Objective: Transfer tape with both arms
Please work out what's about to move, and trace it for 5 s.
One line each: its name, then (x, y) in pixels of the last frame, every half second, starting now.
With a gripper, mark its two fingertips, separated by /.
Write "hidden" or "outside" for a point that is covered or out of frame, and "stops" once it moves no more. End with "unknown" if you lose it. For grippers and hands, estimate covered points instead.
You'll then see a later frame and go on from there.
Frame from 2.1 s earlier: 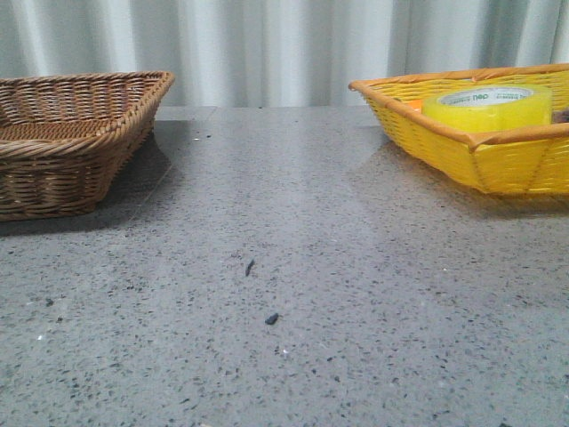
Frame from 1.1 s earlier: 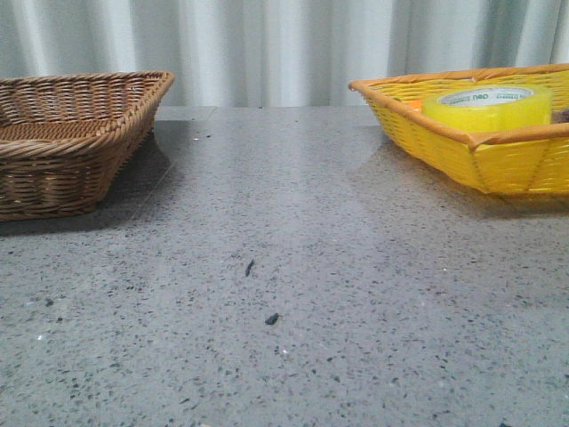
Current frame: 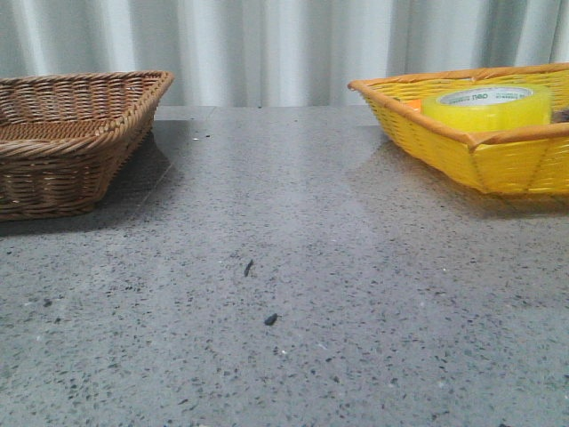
yellow tape roll: (487, 116) (488, 116) (488, 116) (488, 116) hidden hidden hidden (277, 149) stops
right gripper: outside outside outside (511, 105)/(567, 109) outside outside outside (293, 78)/(345, 76) outside outside outside

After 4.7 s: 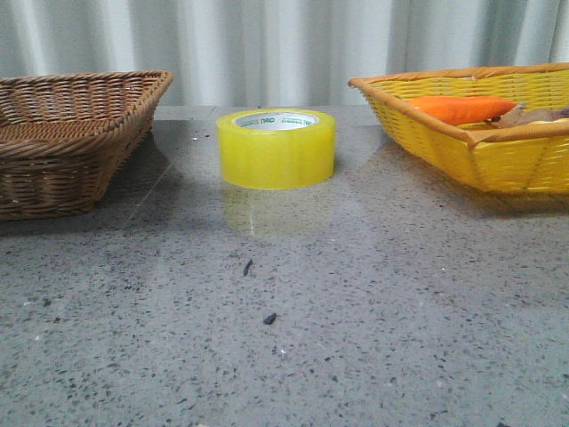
yellow tape roll: (277, 149) (277, 149) (277, 149) (277, 149) (206, 129) (117, 106) (28, 82) (25, 127) stops
left gripper: outside outside (207, 92)/(261, 88) (217, 140)/(267, 133) outside outside outside (0, 48)/(37, 44) outside outside outside

